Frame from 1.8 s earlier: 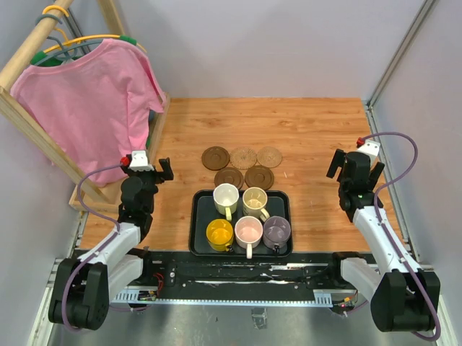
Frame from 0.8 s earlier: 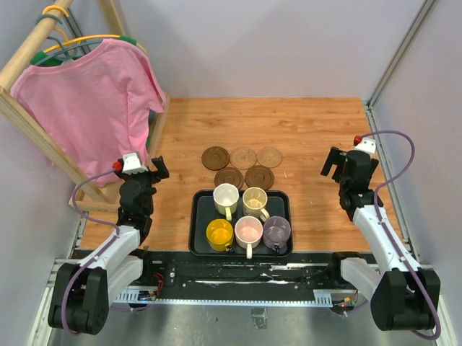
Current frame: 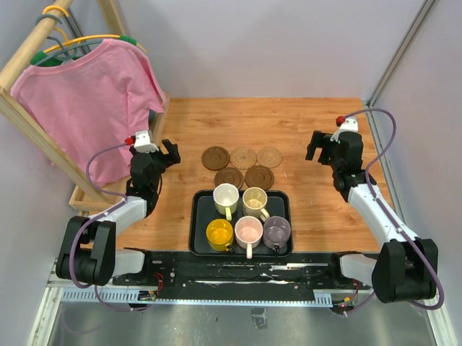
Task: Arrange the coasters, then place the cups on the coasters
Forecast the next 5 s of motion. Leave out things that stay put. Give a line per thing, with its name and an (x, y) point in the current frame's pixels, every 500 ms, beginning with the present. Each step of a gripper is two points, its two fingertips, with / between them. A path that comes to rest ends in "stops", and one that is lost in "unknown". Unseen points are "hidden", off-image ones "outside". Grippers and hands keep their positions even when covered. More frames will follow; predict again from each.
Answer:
dark brown wooden coaster: (216, 158) (216, 158) (216, 158) (216, 158) (216, 158) (216, 158) (216, 158) (216, 158) (210, 159) (206, 160) (206, 160)
dark brown wooden coaster: (259, 178) (259, 178) (259, 178) (259, 178) (259, 178) (259, 178) (259, 178) (267, 179) (289, 177) (305, 174) (305, 174)
robot's left gripper: (156, 148)/(177, 144) (170, 128)/(191, 128) (192, 129)/(209, 131) (210, 136)/(210, 136) (219, 148)/(219, 148) (220, 152)/(220, 152) (220, 161)/(220, 161) (215, 162)/(215, 162) (196, 158)/(196, 158) (198, 152)/(198, 152) (202, 155)/(202, 155)
robot's right gripper: (309, 146)/(334, 149) (315, 126)/(341, 131) (304, 123)/(316, 124) (283, 141)/(289, 140) (277, 147)/(277, 147) (267, 162)/(267, 162) (264, 176)/(264, 176) (278, 181)/(279, 181) (308, 177)/(309, 177) (317, 155)/(317, 156) (309, 169)/(310, 169)

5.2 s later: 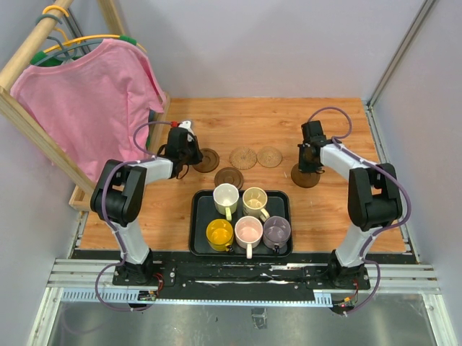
dark brown wooden coaster: (305, 174) (304, 171) (302, 159) (302, 158) (302, 158) hidden (302, 158) stops
dark brown wooden coaster: (229, 180) (229, 180) (229, 180) (229, 180) (229, 180) (229, 180) (232, 180) (252, 180) (282, 179) (310, 181) (334, 170)
robot's left gripper: (203, 155)/(203, 155) (206, 156)/(206, 156) (209, 159)/(209, 159) (209, 152)/(209, 152) (207, 156)/(207, 156) (203, 144)/(203, 144) (200, 147)/(200, 147) (200, 147)/(200, 147) (201, 148)/(201, 148) stops
robot's right gripper: (304, 172)/(304, 172) (301, 168)/(302, 168) (301, 155)/(301, 155) (298, 150)/(299, 151) (256, 165)/(256, 165) (235, 172)/(235, 172) (231, 183)/(232, 183) (254, 180)/(254, 180) (286, 180)/(286, 180) (315, 182)/(315, 182) (338, 168)/(339, 168)

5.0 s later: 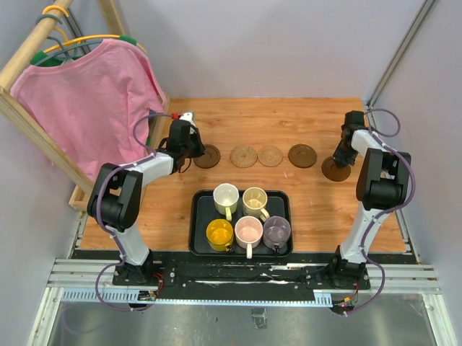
dark brown wooden coaster: (206, 156) (206, 156) (206, 156) (206, 156) (206, 156) (206, 156) (203, 155) (197, 154) stops
dark brown wooden coaster: (302, 156) (302, 156) (296, 156) (288, 157) (283, 159) stops
dark brown wooden coaster: (336, 169) (334, 159) (323, 154) (315, 155) (310, 156) (310, 156) (310, 156) (310, 156) (310, 156) hidden (310, 156)
light woven coaster: (243, 156) (243, 156) (243, 156) (236, 156) (233, 156) (233, 156) (233, 156) (233, 156) (233, 156) (233, 156) (229, 156)
light woven coaster: (270, 156) (270, 156) (269, 156) (262, 156) (256, 156) stops
robot's left gripper: (204, 148)/(204, 148) (203, 147)/(204, 147) (204, 148)/(204, 148) (204, 150)/(205, 150) (203, 153)/(204, 153) (207, 156)/(207, 156) (199, 153)/(199, 153) (195, 153)/(195, 153) (197, 140)/(197, 140) (193, 146)/(193, 146) (192, 150)/(192, 150)
robot's right gripper: (338, 167)/(339, 167) (334, 157)/(335, 157) (318, 152)/(319, 152) (311, 154)/(311, 154) (306, 155)/(306, 155) (307, 156)/(307, 156) (307, 154)/(311, 154) (278, 145)/(279, 145) (248, 151)/(249, 151) (235, 159)/(235, 158) (229, 159)/(230, 159)

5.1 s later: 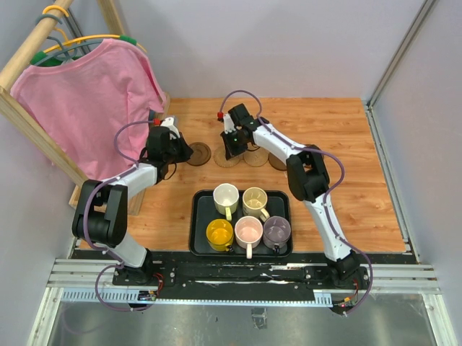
robot's left gripper: (192, 150)/(192, 150) (192, 152)/(193, 152) (192, 149)/(192, 149) (199, 149)/(200, 149) (204, 149)/(204, 149) stops
robot's right gripper: (227, 160)/(227, 160) (227, 159)/(228, 159) (230, 148)/(231, 147) (259, 150)/(260, 150) (278, 151)/(279, 151) (283, 158)/(284, 158) (287, 154)/(288, 154) (290, 153)/(290, 153) (297, 136)/(298, 136) (316, 147)/(317, 147) (315, 156)/(315, 156)

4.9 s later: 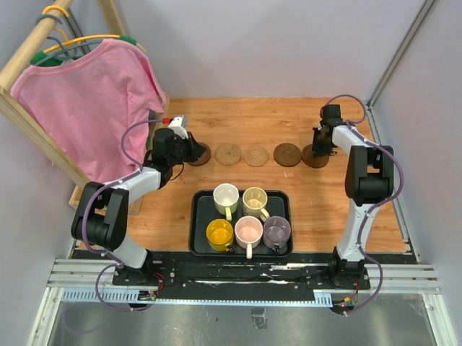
robot's left gripper: (205, 149)/(206, 149) (205, 151)/(206, 151) (205, 151)/(206, 151) (205, 151)/(205, 151) (204, 151)/(204, 151) (203, 154)/(203, 154) (191, 154)/(207, 154) (182, 162)/(199, 163) (180, 166)/(197, 165) (188, 170)/(205, 171) (196, 175)/(214, 178)
robot's right gripper: (314, 156)/(315, 156) (320, 156)/(320, 156) (320, 156)/(320, 156) (323, 155)/(324, 155) (320, 145)/(322, 146) (301, 139)/(310, 140) (291, 146)/(308, 147) (300, 154)/(325, 157) (308, 158)/(334, 162) (296, 165)/(321, 166) (269, 185)/(292, 177)

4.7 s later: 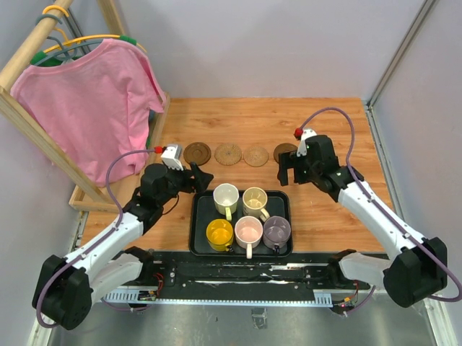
cream yellow mug: (255, 202) (255, 202) (255, 202) (255, 202) (254, 201) (255, 200) (263, 190) (285, 164) (318, 142) (329, 139) (327, 140)
robot's right gripper: (279, 176)/(303, 171) (262, 199)/(282, 188) (263, 212)/(277, 203) (262, 216)/(273, 209) (260, 215)/(268, 210) (261, 213)/(263, 212) (269, 207)/(271, 205) (286, 181)/(288, 180) (322, 153)/(324, 153) (331, 154)/(333, 154) (327, 152)/(329, 152)

